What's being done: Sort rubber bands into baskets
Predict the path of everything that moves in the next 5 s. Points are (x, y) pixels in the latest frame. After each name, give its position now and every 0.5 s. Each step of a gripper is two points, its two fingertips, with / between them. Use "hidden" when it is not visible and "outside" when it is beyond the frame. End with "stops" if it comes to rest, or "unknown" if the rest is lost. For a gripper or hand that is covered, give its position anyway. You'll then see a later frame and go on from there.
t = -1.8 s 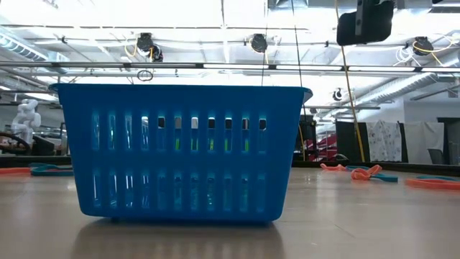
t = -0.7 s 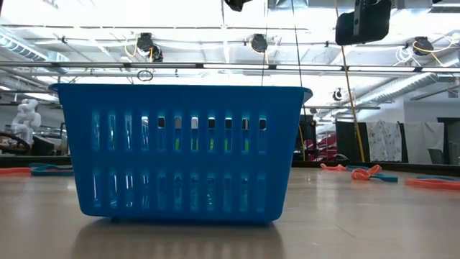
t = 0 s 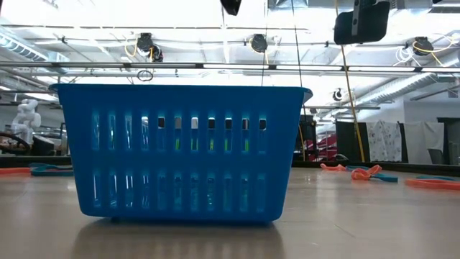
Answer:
robot's left gripper: outside outside outside outside outside outside outside (118, 114)/(122, 111) (157, 142)/(163, 142) (156, 165)/(162, 167) (159, 167)/(159, 167)
robot's right gripper: outside outside outside outside outside outside/(273, 2) outside/(270, 7) outside/(271, 6) outside outside outside/(291, 2)

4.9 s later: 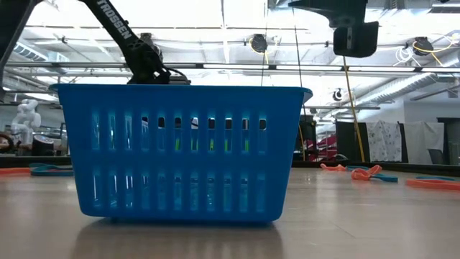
robot's left gripper: (158, 168)/(160, 168) (169, 144)/(169, 144) (131, 79)/(131, 79) outside outside outside outside outside (45, 98)/(38, 92) (51, 153)/(55, 155) (47, 169)/(56, 172)
robot's right gripper: outside/(291, 3) outside/(300, 9) outside/(307, 11) outside/(285, 33) (265, 10)/(269, 41) (273, 72)/(282, 91) (334, 138)/(348, 143) (343, 154)/(356, 155) (332, 155)/(346, 158) stops

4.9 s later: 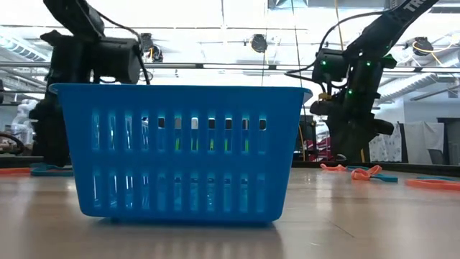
blue rubber band: (52, 167) (52, 167) hidden (83, 73) hidden hidden hidden hidden hidden hidden hidden
blue rubber band: (382, 177) (382, 177) (382, 177) (382, 177) (382, 177) (383, 177) (383, 177) (385, 177) (362, 149) (306, 83) (295, 30)
robot's left gripper: (50, 166)/(58, 168) (61, 174)/(64, 174) (122, 119)/(122, 118) outside outside outside outside outside outside outside (274, 26)/outside
robot's right gripper: (333, 156)/(347, 160) (333, 156)/(347, 160) (333, 156)/(347, 160) (333, 156)/(347, 160) (347, 159)/(360, 162) (361, 162)/(376, 163) (359, 162)/(377, 164) (367, 179)/(380, 180) (353, 166)/(353, 166) (306, 65)/(306, 65) (286, 10)/(286, 10)

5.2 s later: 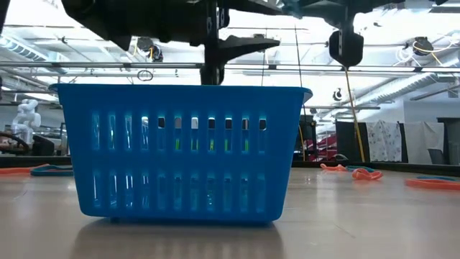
blue rubber band: (290, 8) (290, 27) (287, 24) (288, 29) (287, 35) (279, 26) hidden hidden hidden hidden hidden
robot's left gripper: (280, 39)/(283, 9) (282, 27)/outside (280, 25)/outside (279, 28)/(283, 8) (280, 21)/(280, 20) (284, 10)/(284, 10) outside outside outside outside outside
robot's right gripper: (284, 13)/(284, 13) (283, 17)/(283, 17) (282, 21)/(282, 21) (281, 22)/(281, 22) (282, 24)/(283, 27) outside/(314, 13) outside outside outside outside outside

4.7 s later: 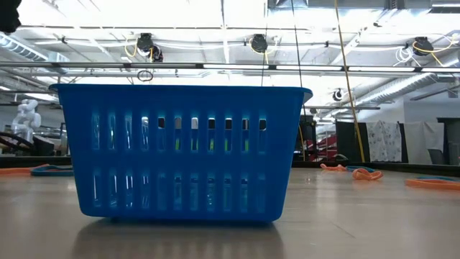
robot's right gripper: outside outside outside outside outside outside outside outside outside outside/(349, 23) (309, 29)/(312, 50)

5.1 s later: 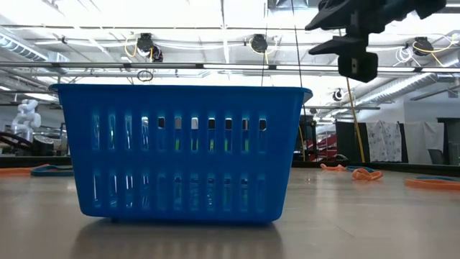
robot's left gripper: outside outside outside (120, 106)/(124, 106) (116, 150)/(123, 152) (116, 166)/(124, 169) (126, 158)/(126, 158) (125, 125)/(125, 125) (96, 75)/(96, 75) outside outside
robot's right gripper: (307, 31)/(310, 52) (311, 37)/(315, 58) (316, 46)/(321, 66) (320, 45)/(326, 65) (328, 37)/(335, 58) (339, 31)/(346, 54) (358, 43)/(367, 67) (360, 57)/(369, 81) (327, 78)/(336, 95) (308, 98)/(317, 107) (273, 109)/(280, 118)

